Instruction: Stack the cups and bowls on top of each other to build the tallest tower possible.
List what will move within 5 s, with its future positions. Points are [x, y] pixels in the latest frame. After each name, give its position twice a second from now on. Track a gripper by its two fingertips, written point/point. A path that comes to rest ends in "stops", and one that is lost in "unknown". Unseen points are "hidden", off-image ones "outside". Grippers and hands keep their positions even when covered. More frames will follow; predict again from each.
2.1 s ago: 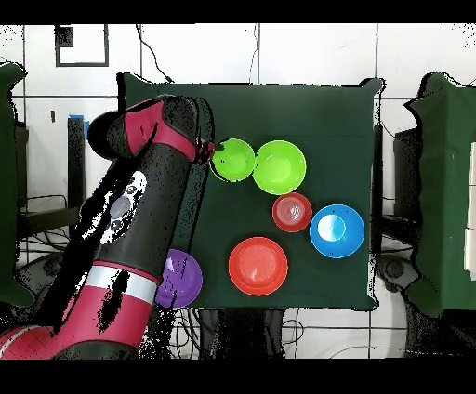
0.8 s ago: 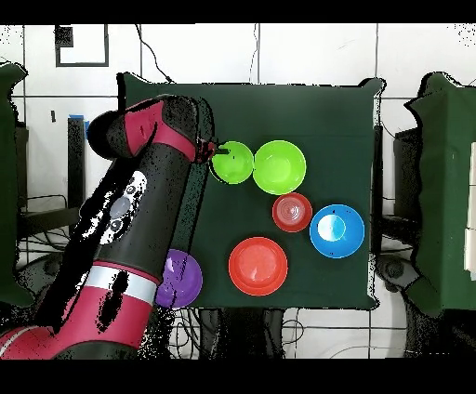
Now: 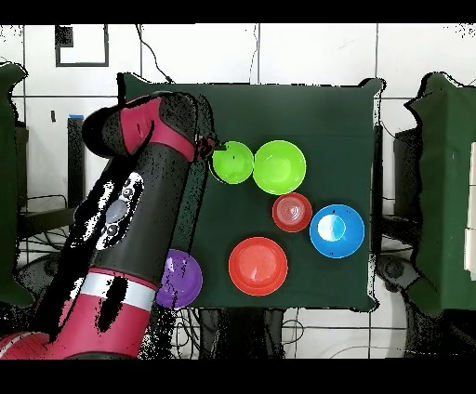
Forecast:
gripper: [213, 135]/[224, 144] [209, 125]/[220, 134] [212, 111]/[225, 122] [261, 106]/[275, 121] [349, 129]/[363, 144] [396, 166]/[411, 180] [368, 184]/[382, 197] [322, 177]/[337, 188] [299, 176]/[315, 183] [322, 182]/[337, 188] [359, 203]/[373, 210]

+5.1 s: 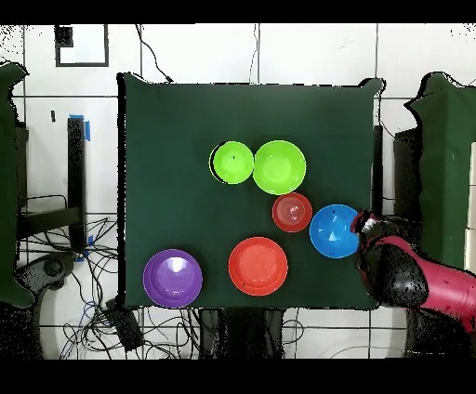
gripper: [368, 209]/[382, 216] [378, 219]/[392, 226] [358, 215]/[373, 220] [345, 217]/[360, 221] [332, 219]/[346, 223] [323, 209]/[336, 215] [324, 204]/[336, 210] [336, 199]/[349, 206] [347, 193]/[360, 201] [335, 190]/[349, 198] [323, 189]/[336, 197]

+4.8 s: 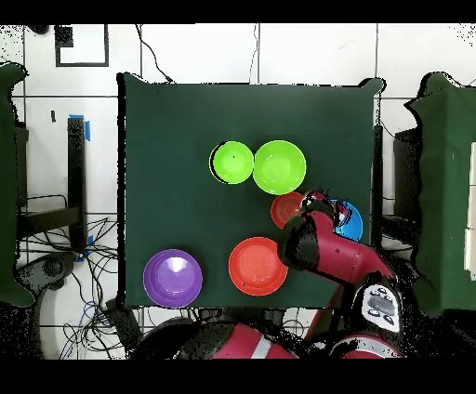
gripper: [327, 189]/[340, 197] [321, 191]/[334, 199] [325, 198]/[338, 206] [334, 207]/[346, 216] [333, 210]/[344, 218] [331, 209]/[342, 217] [341, 199]/[353, 208] [348, 194]/[361, 203] [341, 189]/[353, 198] [327, 185]/[339, 194] [323, 187]/[335, 196]

